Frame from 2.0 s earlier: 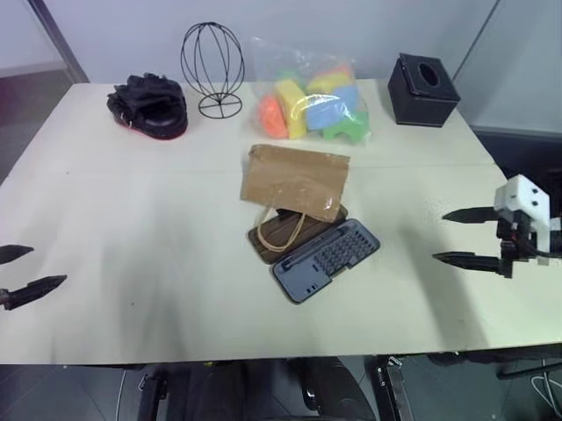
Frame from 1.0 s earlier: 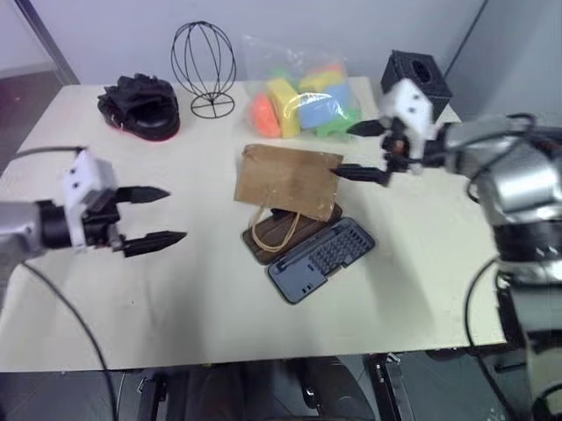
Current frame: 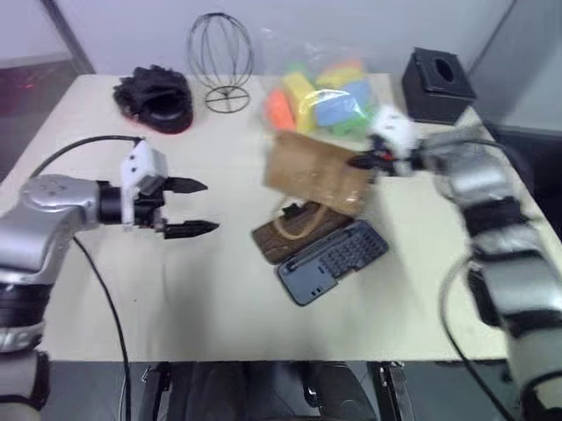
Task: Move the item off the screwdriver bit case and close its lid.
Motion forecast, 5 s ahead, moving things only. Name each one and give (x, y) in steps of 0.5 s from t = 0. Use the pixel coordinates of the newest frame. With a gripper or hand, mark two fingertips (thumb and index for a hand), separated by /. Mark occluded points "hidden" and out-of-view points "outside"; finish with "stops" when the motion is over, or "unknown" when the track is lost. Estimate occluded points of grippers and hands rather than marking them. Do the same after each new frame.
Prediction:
brown paper bag: (317, 178) (408, 210) (423, 227) (423, 227) (423, 227) (446, 239) (475, 253) (498, 264) stops
screwdriver bit case: (312, 246) (312, 246) (312, 246) (312, 246) (312, 246) (312, 246) (312, 246) (312, 246) (315, 246) (299, 258) (241, 272)
left gripper: (208, 188)/(220, 225) (248, 198)/(257, 230) (267, 211)/(274, 240) (269, 203)/(271, 212) (280, 194)/(277, 232) (286, 196)/(282, 234) (287, 193)/(284, 230) (280, 189)/(281, 222) (271, 207)/(279, 230) (266, 220)/(268, 224) (218, 219)/(220, 228)
right gripper: (349, 159)/(346, 162) (463, 189)/(449, 198) (513, 174)/(471, 198) (489, 190)/(447, 212) (481, 218)/(442, 231) (494, 238)/(468, 246) (515, 252)/(502, 257) (528, 261)/(525, 264) (525, 180)/(504, 221) (480, 190)/(461, 232) (381, 205)/(375, 245)

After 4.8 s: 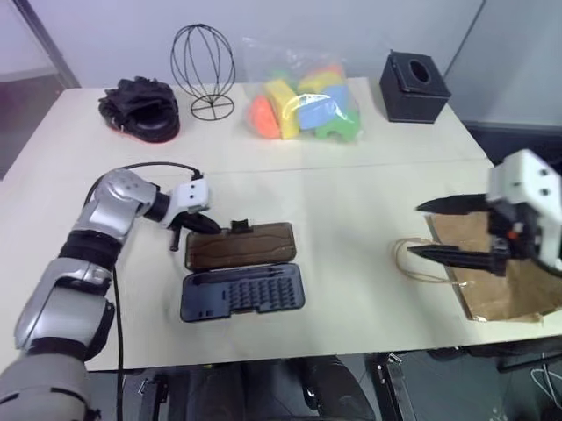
screwdriver bit case: (242, 271) (239, 275) (239, 275) (238, 273) (235, 270) (236, 269) (235, 272) (234, 273) (227, 269) (228, 261) (228, 262)
left gripper: (220, 228)/(221, 232) (215, 204)/(219, 223) (203, 269)/(205, 278) (197, 305)/(198, 309) (198, 298)/(199, 302) (197, 295)/(198, 299) (199, 299)/(200, 303) (200, 300)/(201, 304) (200, 297)/(201, 302) (203, 294)/(204, 298) (198, 263)/(200, 267)
right gripper: (414, 208)/(407, 249) (332, 202)/(328, 238) (293, 204)/(292, 234) (269, 212)/(269, 230) (269, 219)/(268, 224) (279, 214)/(279, 219) (270, 213)/(269, 222) (264, 219)/(261, 231) (262, 224)/(259, 228) (263, 211)/(263, 215) (263, 209)/(263, 217)
human hand: outside outside outside (531, 174)/(524, 166) (541, 177)/(535, 169) (542, 180)/(534, 172) (539, 179)/(531, 171) (537, 178)/(530, 170) (536, 179)/(527, 169) (542, 184)/(534, 175) (544, 186)/(535, 177)

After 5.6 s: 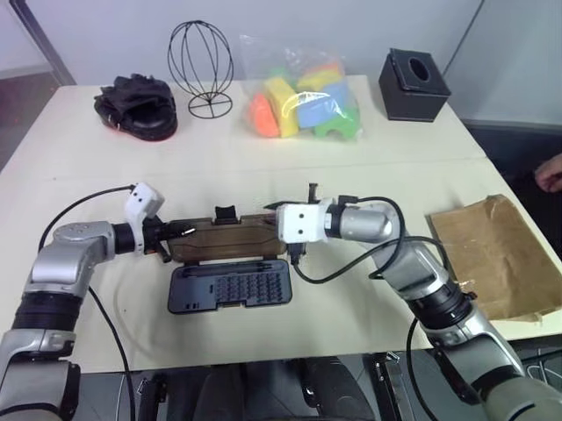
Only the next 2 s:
screwdriver bit case: (228, 263) (230, 281) (231, 286) (234, 285) (226, 280)
left gripper: (193, 225)/(195, 231) (188, 268)/(188, 273) (203, 234)/(203, 238) (235, 249)/(233, 254) (232, 252)/(230, 256)
right gripper: (263, 207)/(264, 220) (303, 216)/(299, 251) (277, 289)/(274, 299) (243, 306)/(243, 310) (229, 306)/(229, 310)

